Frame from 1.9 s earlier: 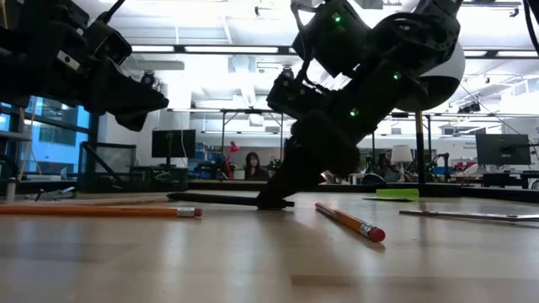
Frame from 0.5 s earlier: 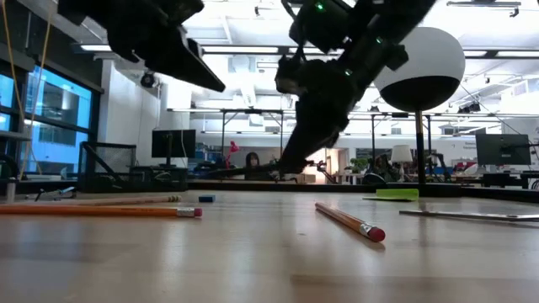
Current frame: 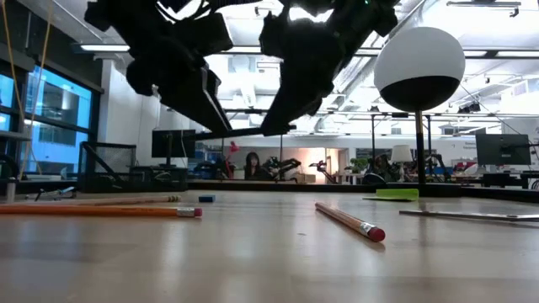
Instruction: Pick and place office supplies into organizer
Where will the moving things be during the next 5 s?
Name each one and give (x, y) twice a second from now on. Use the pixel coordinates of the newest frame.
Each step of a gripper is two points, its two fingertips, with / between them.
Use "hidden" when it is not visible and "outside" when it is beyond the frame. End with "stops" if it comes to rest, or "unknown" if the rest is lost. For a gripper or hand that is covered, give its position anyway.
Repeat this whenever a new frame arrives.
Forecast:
black pen: (240, 133) (240, 133) (239, 134) (238, 134) (226, 141) (207, 151) (189, 127) (172, 73) (170, 56) (187, 51) (193, 53)
robot's left gripper: (232, 133)/(227, 134) (233, 135)/(232, 136) (229, 138)/(229, 138) (226, 140)/(226, 140) (224, 141)/(224, 141) (201, 156)/(201, 156) (180, 126)/(180, 126) (163, 71)/(163, 71) (167, 53)/(167, 53) (188, 50)/(188, 50) (192, 55)/(192, 55)
robot's right gripper: (263, 130)/(264, 130) (263, 130)/(264, 131) (262, 129)/(263, 130) (262, 129)/(263, 130) (263, 130)/(263, 131) (268, 135)/(270, 136) (280, 135)/(283, 135) (244, 102)/(248, 103) (222, 14)/(225, 22) (201, 10)/(207, 21) (201, 18)/(202, 20)

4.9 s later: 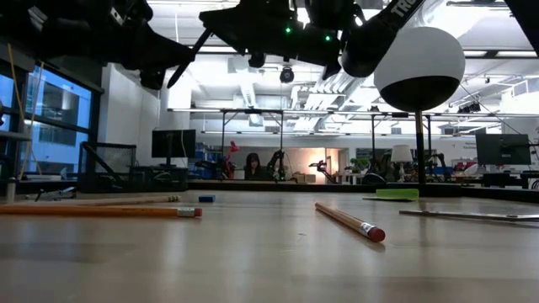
black pen: (193, 52) (195, 58) (193, 77) (191, 84) (192, 93) (181, 86) (158, 77) (143, 85) (131, 97) (123, 113) (122, 134)
robot's left gripper: (192, 55)/(192, 55) (192, 60)/(191, 58) (194, 90)/(191, 82) (200, 77)/(198, 71) (202, 91)/(202, 90) (189, 90)/(189, 90) (159, 78)/(160, 77) (147, 93)/(148, 93) (134, 103)/(135, 103) (124, 107)/(125, 107) (122, 121)/(125, 121)
robot's right gripper: (201, 15)/(204, 20) (200, 23)/(201, 24) (191, 39)/(191, 40) (185, 46)/(186, 47) (186, 57)/(189, 60) (214, 19)/(219, 29) (254, 46)/(259, 55) (269, 55)/(271, 62) stops

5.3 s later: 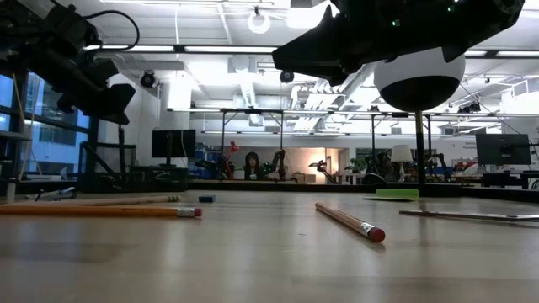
black pen: (121, 146) (111, 156) (104, 162) stops
robot's left gripper: (124, 123)/(127, 123) (135, 112)/(137, 112) (148, 95)/(149, 94) (157, 115)/(157, 115) (157, 134)/(157, 132) (122, 160)/(123, 160) (80, 154)/(81, 154) (47, 179)/(51, 182) (59, 174)/(63, 184) (72, 183)/(75, 188) (58, 195)/(64, 200)
robot's right gripper: (272, 56)/(274, 63) (272, 57)/(274, 65) (271, 53)/(272, 62) (273, 61)/(273, 70) (275, 70)/(275, 78) (273, 75)/(272, 80) (264, 97)/(263, 98) (257, 82)/(255, 84) (258, 82)/(255, 86) stops

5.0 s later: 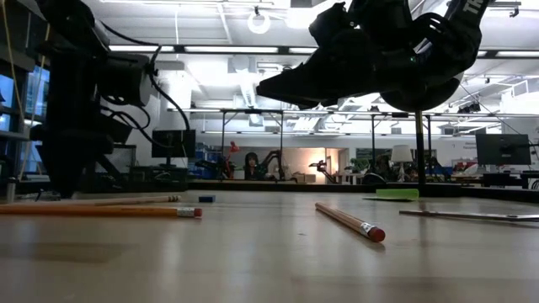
binder clip with silver handles: (61, 194) (70, 194) (80, 194) (89, 194) (89, 194) (97, 186) (117, 165) (130, 154) (132, 159) (134, 163) hidden
robot's left gripper: (58, 195)/(64, 200) (93, 182)/(101, 184) (136, 140)/(137, 141) (104, 176)/(116, 177) (98, 192)/(114, 193) (105, 196)/(111, 198) (135, 147)/(138, 151) (136, 146)/(139, 151) (131, 152)/(133, 157) (130, 148)/(136, 159) (155, 148)/(162, 152)
robot's right gripper: (259, 86)/(256, 90) (259, 86)/(256, 90) (261, 93)/(258, 97) (261, 93)/(258, 97) (261, 93)/(258, 97) (261, 93)/(258, 97) (261, 95)/(258, 99) (261, 97)/(258, 100) (262, 98)/(259, 101) (262, 103)/(259, 106) (262, 105)/(260, 107)

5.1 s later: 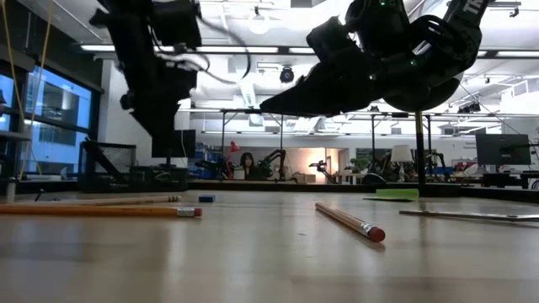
black binder clip: (42, 195) (42, 195) (42, 195) (42, 195) (42, 195) (42, 195) (44, 195) (53, 194) (61, 194) stops
natural wood pencil: (91, 202) (91, 202) (91, 202) (91, 202) (91, 202) (88, 202) (89, 202) (89, 201) (92, 194) (110, 157) (153, 105)
robot's left gripper: (165, 145)/(172, 147) (159, 144)/(163, 144) (161, 163)/(166, 161) (158, 167)/(161, 167) (151, 172)/(154, 174) (153, 195)/(156, 199) (151, 205)/(154, 209) (154, 208)/(154, 209) (156, 205)/(156, 205) (182, 145)/(182, 145) (211, 85)/(211, 85)
robot's right gripper: (262, 106)/(260, 108) (263, 112)/(262, 115) (267, 118)/(266, 122) (302, 148)/(304, 153) (311, 145)/(316, 149) (327, 136)/(330, 142) (331, 136)/(334, 141) (331, 136)/(334, 141) (325, 121)/(329, 128) (313, 91)/(317, 100) (293, 50)/(295, 63)

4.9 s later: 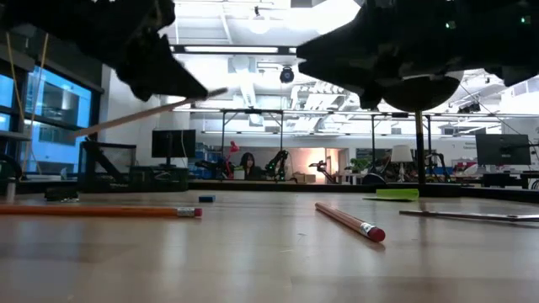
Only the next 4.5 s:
natural wood pencil: (147, 114) (177, 72) (183, 36) (184, 13) (181, 14) (183, 19) (185, 24) (187, 28) (187, 33) (190, 41)
robot's left gripper: (206, 94)/(206, 94) (227, 38)/(227, 38) outside outside outside outside outside outside outside outside
robot's right gripper: (296, 53)/(298, 67) (277, 29)/(278, 45) (213, 31)/(218, 46) (192, 19)/(199, 35) (188, 17)/(194, 34) (188, 17)/(194, 33) (191, 2)/(198, 19) (194, 4)/(196, 9) (196, 17)/(196, 18) (196, 27)/(197, 28)

